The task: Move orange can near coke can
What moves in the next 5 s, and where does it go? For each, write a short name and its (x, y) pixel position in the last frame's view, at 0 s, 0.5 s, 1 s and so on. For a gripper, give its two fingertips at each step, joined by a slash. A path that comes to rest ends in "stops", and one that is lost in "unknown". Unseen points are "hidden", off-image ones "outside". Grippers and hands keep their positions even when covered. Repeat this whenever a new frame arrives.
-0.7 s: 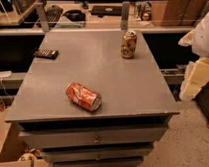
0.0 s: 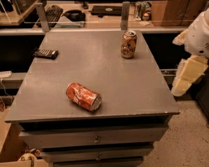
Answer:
orange soda can: (129, 44) (129, 44) (129, 44) (129, 44) (129, 44) (129, 44) (128, 44) (125, 37) (124, 36) (122, 37) (117, 43)
robot gripper: (175, 93)/(174, 42) (159, 80)/(161, 35) (143, 67)/(147, 28) (130, 56)/(137, 23) (125, 53)/(134, 24) (121, 52)/(130, 28) (120, 46)/(125, 35) (118, 40)/(123, 27) (117, 39)/(122, 25) (115, 41)/(120, 27) (110, 46)/(114, 32)

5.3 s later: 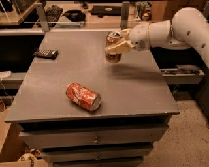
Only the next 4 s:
orange soda can: (114, 47) (107, 54) (101, 61) (96, 66) (93, 70) (93, 73) stops
robot gripper: (106, 50)/(110, 37) (100, 58)/(104, 43) (94, 65)/(97, 49) (89, 71)/(92, 54) (87, 75)/(89, 58) (88, 81)/(89, 55) (94, 83)/(94, 49) (105, 75)/(104, 37) (119, 55)/(119, 15)

